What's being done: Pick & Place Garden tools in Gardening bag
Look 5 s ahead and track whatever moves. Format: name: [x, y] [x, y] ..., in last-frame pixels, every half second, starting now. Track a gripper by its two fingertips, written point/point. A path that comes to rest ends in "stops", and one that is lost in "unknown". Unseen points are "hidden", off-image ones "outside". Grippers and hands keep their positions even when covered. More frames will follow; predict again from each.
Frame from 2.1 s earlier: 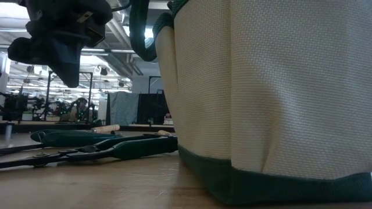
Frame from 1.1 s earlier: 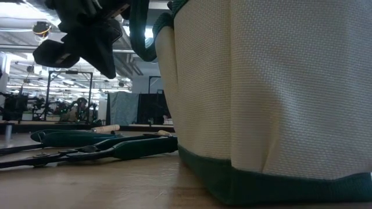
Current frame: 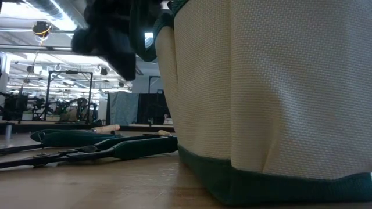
green-handled pruning shears: [83, 139] [83, 139] [83, 139] [83, 139] [83, 139] [83, 139] [83, 139] [87, 139] [96, 135] [110, 98] hidden
black robot gripper: [128, 80]/[133, 79] [103, 70]/[108, 70] [33, 57]/[38, 57] [0, 78]/[0, 80] [44, 93]/[69, 91] [75, 110]/[96, 113] [76, 130]/[95, 134] [77, 140]/[91, 145] [86, 138]/[95, 141] [103, 103]/[109, 105] outside

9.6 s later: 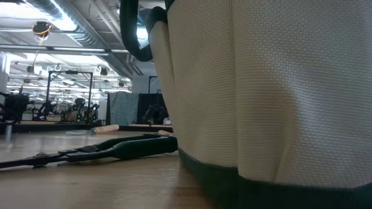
black robot gripper: outside outside outside outside outside outside [201, 38]/[209, 35] [198, 48]/[207, 45] [195, 60]/[204, 57] [190, 63]/[203, 60] [191, 50]/[208, 47]

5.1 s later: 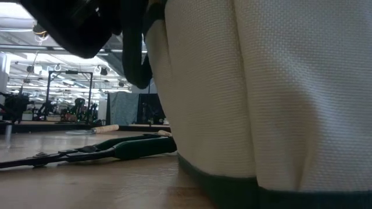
canvas gardening bag: [269, 102] [269, 101] [270, 100] [270, 100] [270, 100] [270, 100] [270, 100] [265, 101] [262, 101] [259, 101] [253, 102]

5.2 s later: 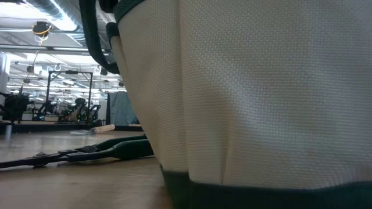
canvas gardening bag: [251, 102] [249, 102] [228, 100] stops

